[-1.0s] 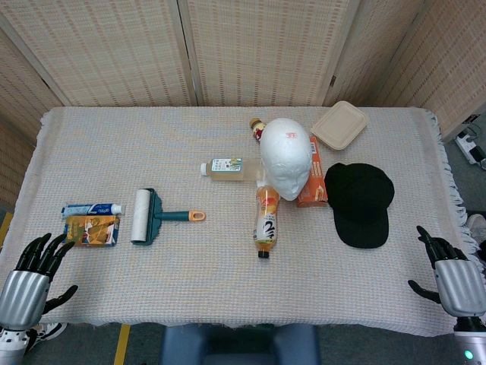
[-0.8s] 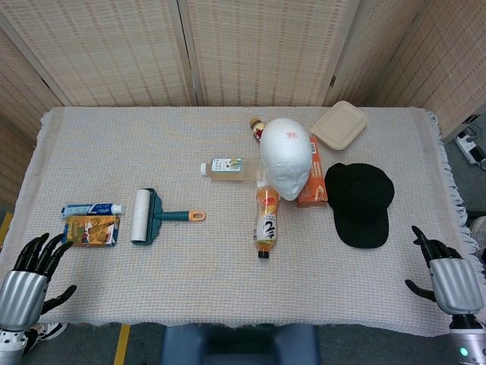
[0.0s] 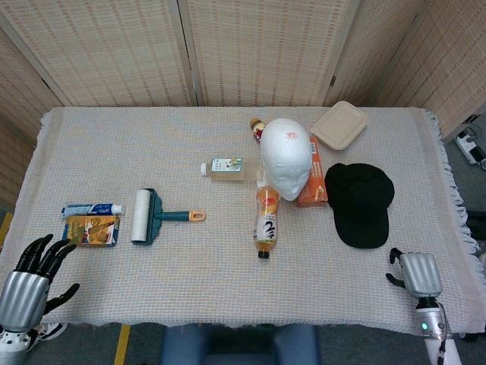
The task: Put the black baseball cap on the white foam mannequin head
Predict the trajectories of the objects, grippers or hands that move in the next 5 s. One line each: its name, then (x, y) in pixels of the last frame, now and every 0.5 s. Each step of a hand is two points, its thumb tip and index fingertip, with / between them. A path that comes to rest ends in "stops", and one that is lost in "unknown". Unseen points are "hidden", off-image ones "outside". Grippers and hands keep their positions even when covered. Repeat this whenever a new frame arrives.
black baseball cap: (360, 202) (360, 202) (360, 202) (360, 202) (359, 198) (360, 187) (368, 174) (376, 143) (349, 123) (290, 140) (290, 153)
left robot hand: (78, 285)/(76, 246) (75, 284)/(71, 245) (71, 276)/(74, 246) (68, 274)/(71, 246) (66, 271)/(68, 243) (63, 270)/(62, 243) (61, 271)/(60, 243) (62, 271)/(60, 244) (59, 271)/(57, 244) (52, 271)/(48, 243) (51, 272)/(48, 244)
right robot hand: (387, 275)/(392, 262) (377, 257)/(385, 239) (373, 246)/(380, 231) (371, 248)/(377, 230) (367, 242)/(375, 222) (378, 228)/(384, 211) (393, 213)/(397, 200) (408, 184)/(408, 174) (383, 156)/(383, 146) (324, 155)/(324, 141) (323, 175)/(323, 160)

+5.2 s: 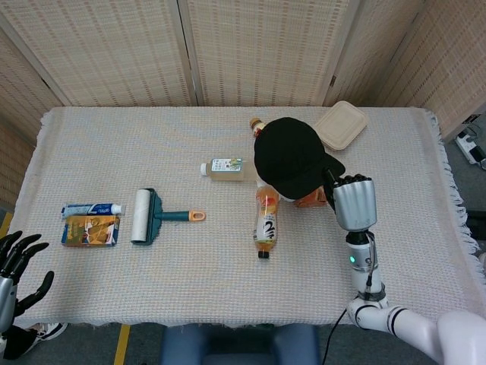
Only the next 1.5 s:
left robot hand: (51, 272)/(48, 244) (50, 271)/(47, 243) (56, 273)/(53, 244) (64, 278)/(61, 243)
right robot hand: (327, 185)/(326, 170) (330, 202)/(336, 179) (355, 245)/(373, 192) (404, 275)/(424, 221)

